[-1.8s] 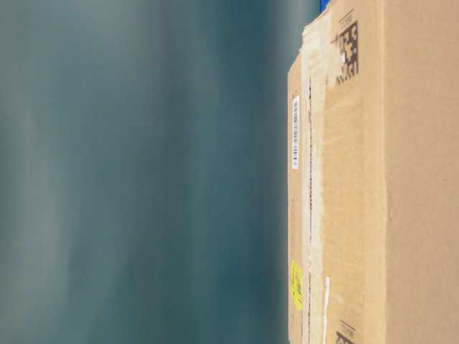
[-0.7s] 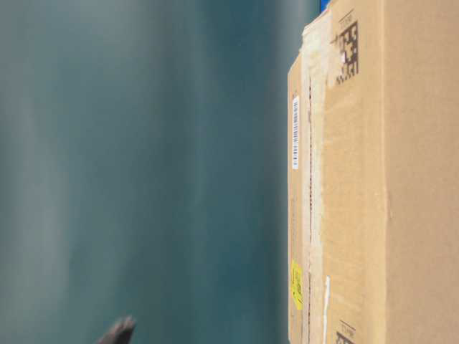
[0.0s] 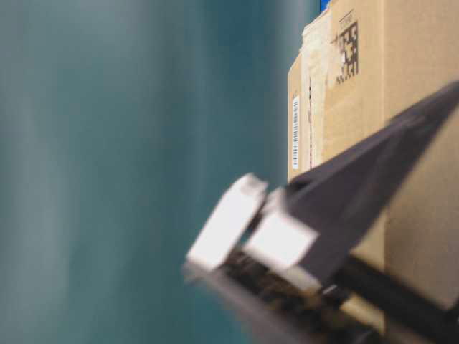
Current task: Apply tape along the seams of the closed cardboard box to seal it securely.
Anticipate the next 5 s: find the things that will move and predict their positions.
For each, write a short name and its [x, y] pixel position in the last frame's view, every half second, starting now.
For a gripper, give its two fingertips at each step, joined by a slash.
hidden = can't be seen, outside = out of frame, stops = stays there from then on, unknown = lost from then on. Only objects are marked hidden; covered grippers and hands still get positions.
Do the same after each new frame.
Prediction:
strip of tan tape: hidden hidden hidden hidden [387, 37] [347, 99] [307, 162] [298, 193] [309, 205] stops
left gripper: [458, 82]/[458, 172] [458, 80]/[458, 119] [458, 77]/[458, 86] [412, 59]/[418, 67] [329, 61]/[342, 69] [289, 119]/[300, 125] [249, 178]/[257, 182] [258, 208]/[264, 211] [296, 220]/[301, 223] stops
right gripper: outside outside outside outside outside outside outside outside outside [146, 98]/[156, 97] [201, 184]/[213, 183]

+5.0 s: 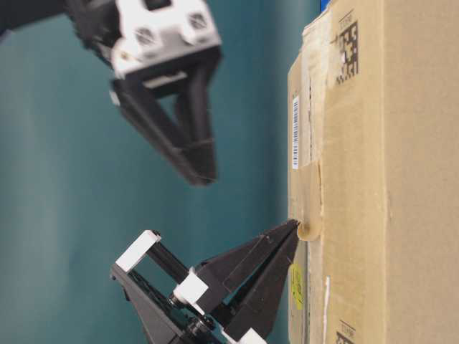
strip of tan tape: [309, 204] [310, 204] [312, 203] [316, 203] [317, 204] [317, 206] [318, 207] stops
left gripper: [296, 220]/[300, 223] [296, 220]/[300, 223] [296, 220]/[300, 223] [298, 224]/[302, 227] [301, 228]/[305, 234] [287, 213]/[309, 245] [273, 197]/[313, 254] [276, 199]/[313, 257] [276, 214]/[310, 273] [217, 221]/[256, 266] [194, 214]/[225, 233]
right gripper: [199, 183]/[211, 182] [300, 211]/[309, 208] [306, 214]/[315, 210] [311, 212]/[320, 208] [313, 211]/[322, 207] [313, 211]/[322, 207] [313, 211]/[323, 206] [313, 211]/[323, 206] [313, 210]/[323, 206] [313, 210]/[323, 205] [308, 206]/[317, 201]

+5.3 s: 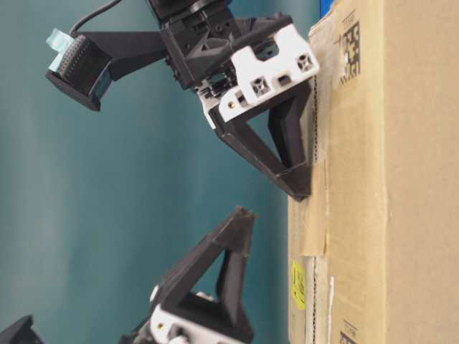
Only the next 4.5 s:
strip of tan tape: [313, 209] [314, 209] [318, 209] [317, 209] [317, 209] [320, 209] [323, 209] [323, 209] [318, 209] [318, 209]
left gripper: [242, 209]/[252, 214] [295, 189]/[305, 196] [307, 191]/[316, 196] [306, 192]/[317, 198] [306, 193]/[318, 200] [312, 204]/[324, 210] [320, 218]/[331, 223] [308, 251]/[320, 256] [217, 295]/[230, 300] outside
right gripper: [299, 200]/[308, 196] [293, 198]/[301, 194] [298, 207]/[307, 204] [297, 204]/[307, 200] [296, 200]/[306, 196] [306, 195]/[316, 191] [318, 189]/[328, 185] [306, 158]/[316, 154] [202, 100]/[213, 98] outside

